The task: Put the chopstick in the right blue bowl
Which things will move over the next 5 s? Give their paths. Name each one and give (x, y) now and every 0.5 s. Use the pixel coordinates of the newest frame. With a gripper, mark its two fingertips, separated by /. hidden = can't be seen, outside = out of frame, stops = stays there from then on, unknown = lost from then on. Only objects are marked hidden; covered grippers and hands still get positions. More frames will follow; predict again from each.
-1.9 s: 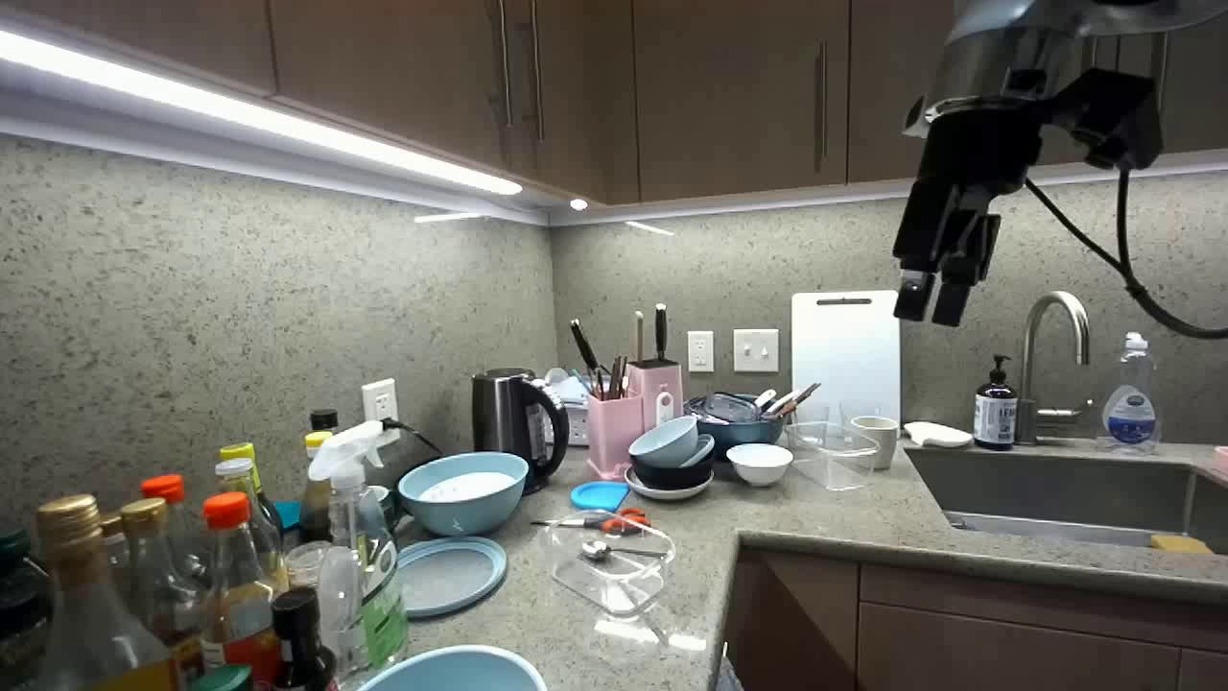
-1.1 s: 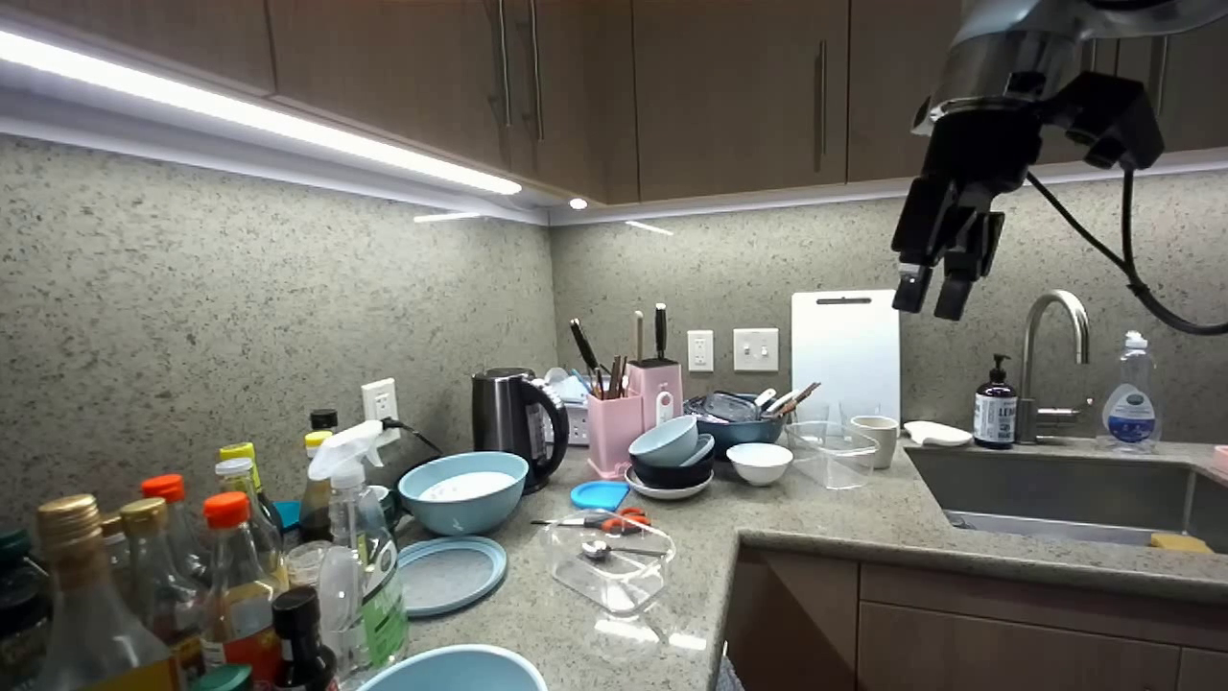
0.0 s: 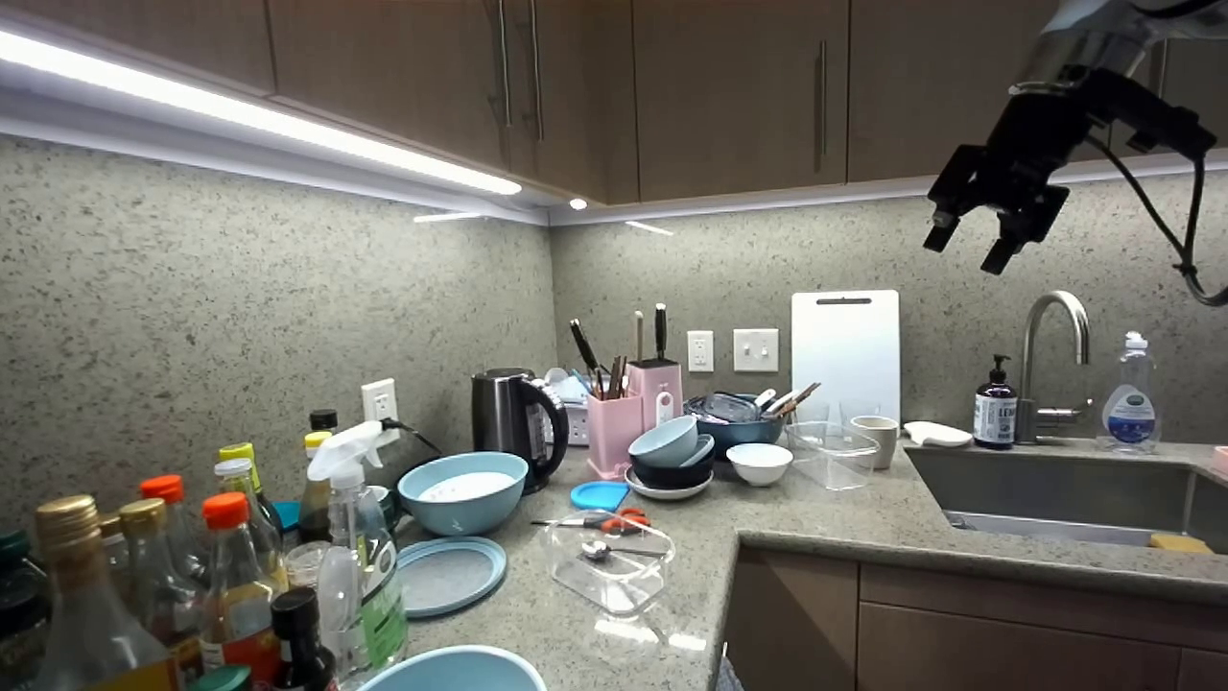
gripper: (988, 273)/(934, 254) (950, 294)/(895, 281) (914, 312)/(860, 306) (910, 312)/(857, 306) (901, 348)/(849, 347) (898, 365)/(847, 365) (895, 362)/(845, 362) (879, 388)/(831, 391) (871, 399)/(824, 404) (862, 396)/(816, 398) (855, 391)/(810, 391)

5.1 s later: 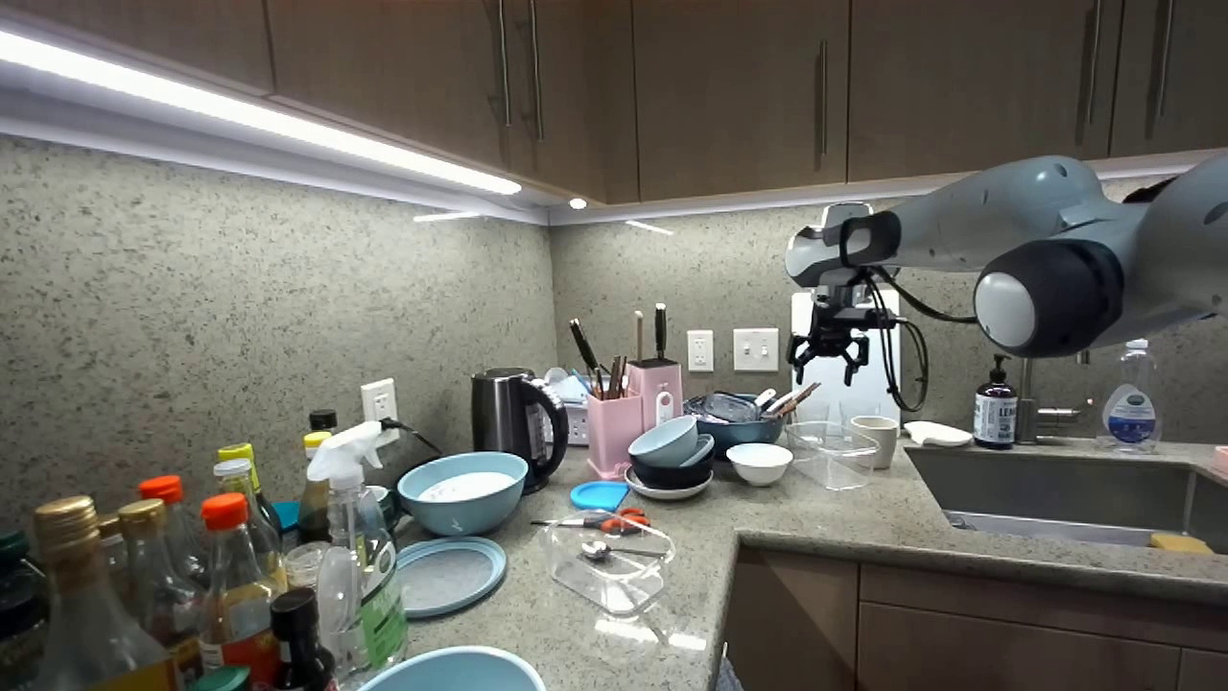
wooden chopstick: (779, 409) (779, 409) (779, 409) (779, 409) (779, 409) (779, 409) (779, 409) (780, 409) (781, 406) (780, 394) (779, 383)
gripper: (846, 386)/(802, 385) (832, 379)/(788, 374) (841, 389)/(796, 382) (844, 395)/(804, 388) (833, 391)/(806, 386) (841, 391)/(798, 383) (838, 390)/(796, 381) (833, 390)/(797, 383) (821, 392)/(806, 389) (810, 384)/(804, 382) (798, 370)/(794, 369)

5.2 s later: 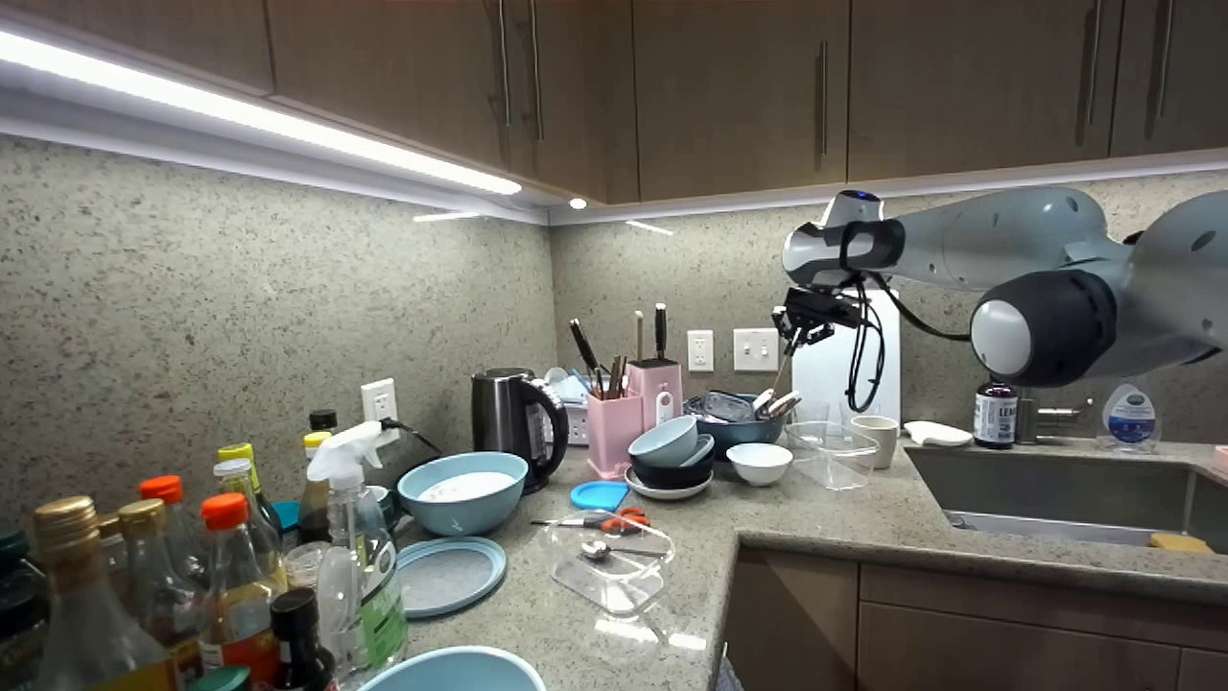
wooden chopstick: (779, 378) (765, 366) (750, 354) (738, 346) (730, 347) (722, 347) (723, 345) (723, 356) stops
gripper: (790, 356)/(788, 355) (793, 340)/(791, 339) (783, 324)/(780, 323) (755, 311)/(752, 310) (741, 312)/(739, 311) (745, 313)/(742, 312) (748, 310)/(745, 309) (745, 320)/(743, 319) (750, 317)/(747, 316) (749, 314)/(747, 313) (735, 317)/(732, 317)

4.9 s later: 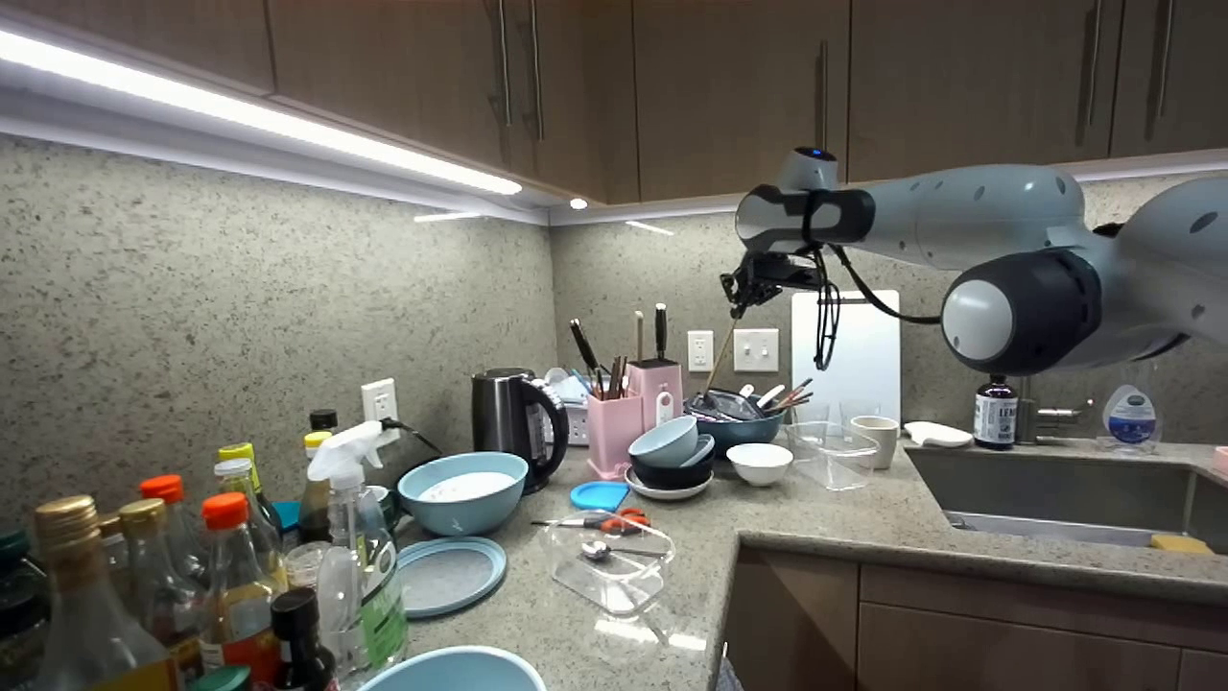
wooden chopstick: (718, 357) (721, 353) (725, 351) (695, 358) (678, 364) (687, 375) (702, 390) (697, 393) (679, 395) (658, 398) (631, 402)
pink knife and utensil holder: (633, 417) (633, 417) (633, 417) (633, 417) (633, 417) (633, 417) (633, 417) (633, 417) (624, 417) (609, 419) (593, 423)
gripper: (737, 317)/(735, 317) (731, 313)/(729, 314) (735, 310)/(733, 311) (698, 318)/(696, 320) (666, 327)/(664, 328) (673, 332)/(671, 334) (703, 343)/(701, 345) (695, 354)/(693, 355) (673, 348)/(672, 350) (646, 348)/(645, 350) (616, 348)/(615, 351)

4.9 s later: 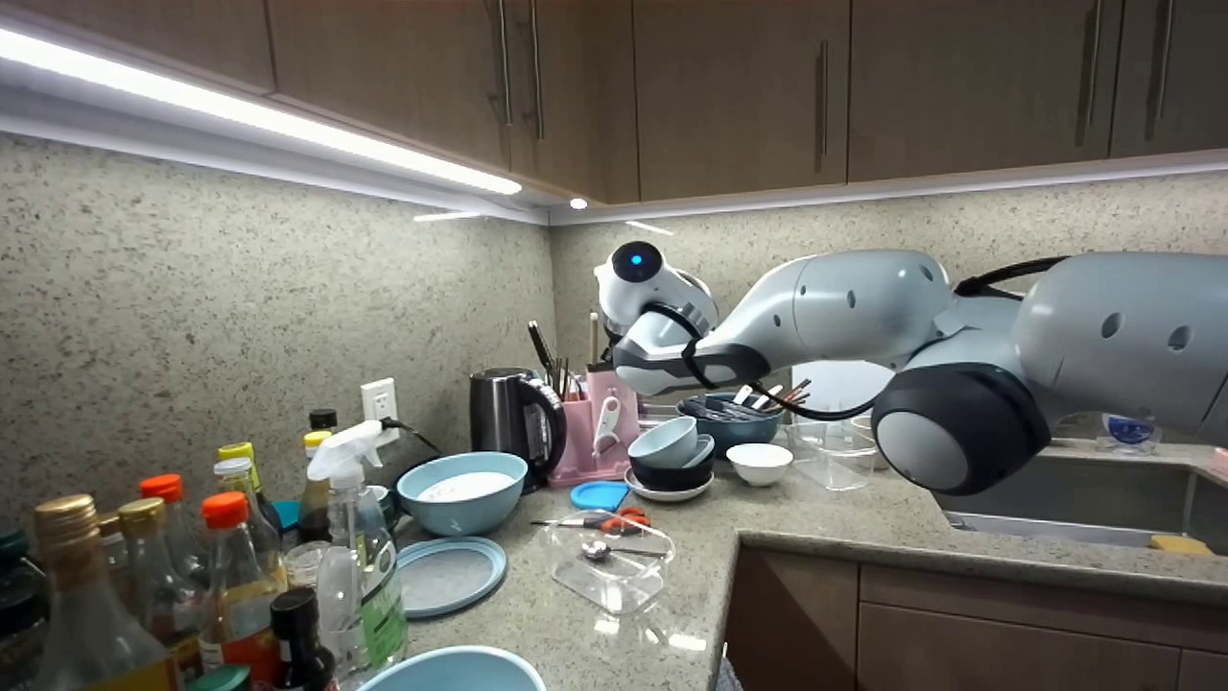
wooden chopstick: (635, 401) (619, 405) (610, 399) (597, 395) (597, 395) (565, 413) (533, 431) (502, 448) (493, 461) (479, 461) (477, 462)
gripper: (619, 348)/(618, 351) (609, 348)/(608, 351) (597, 349)/(596, 351) (578, 352)/(578, 354) (579, 351)/(578, 354) (579, 351)/(578, 354) (549, 370)/(550, 373) (471, 443)/(472, 446) (466, 459)/(467, 463) (416, 444)/(417, 447) (347, 445)/(349, 448)

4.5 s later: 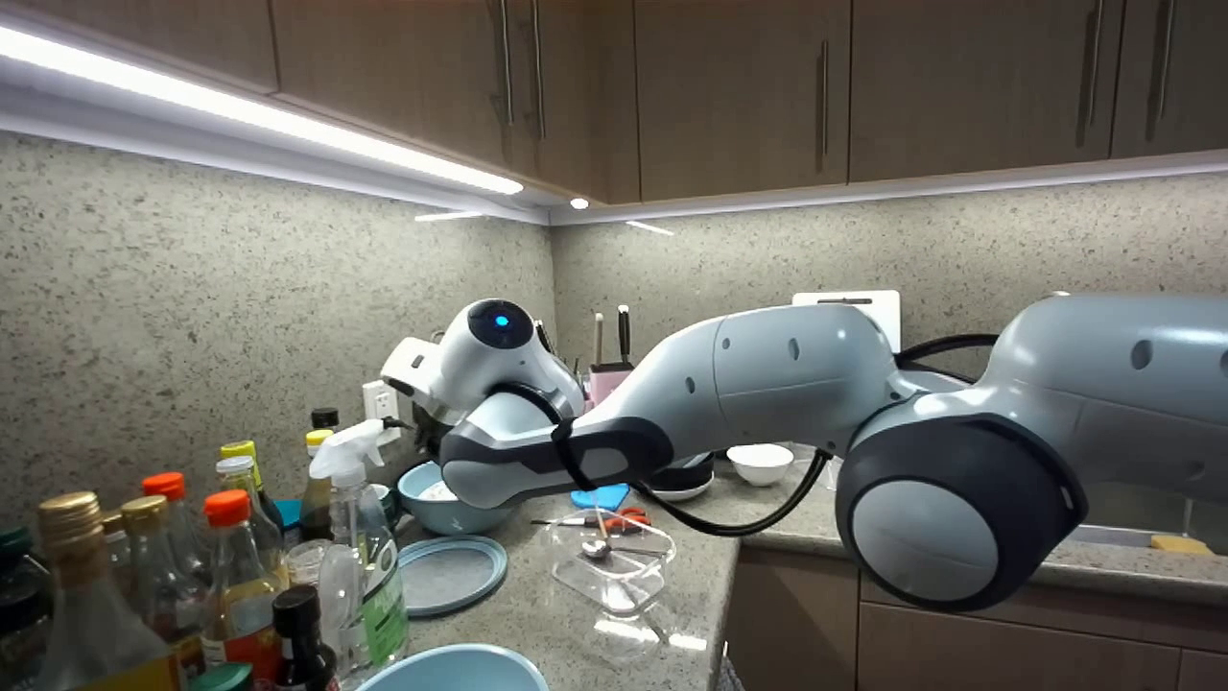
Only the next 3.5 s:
wooden chopstick: (480, 461) (477, 461) (475, 462) (474, 465) (471, 471) (449, 490) stops
gripper: (421, 445)/(422, 448) (349, 444)/(350, 448) (400, 438)/(401, 441) (438, 430)/(439, 433) (433, 436)/(436, 445) (438, 422)/(449, 453) (438, 407)/(452, 449) (439, 407)/(452, 449)

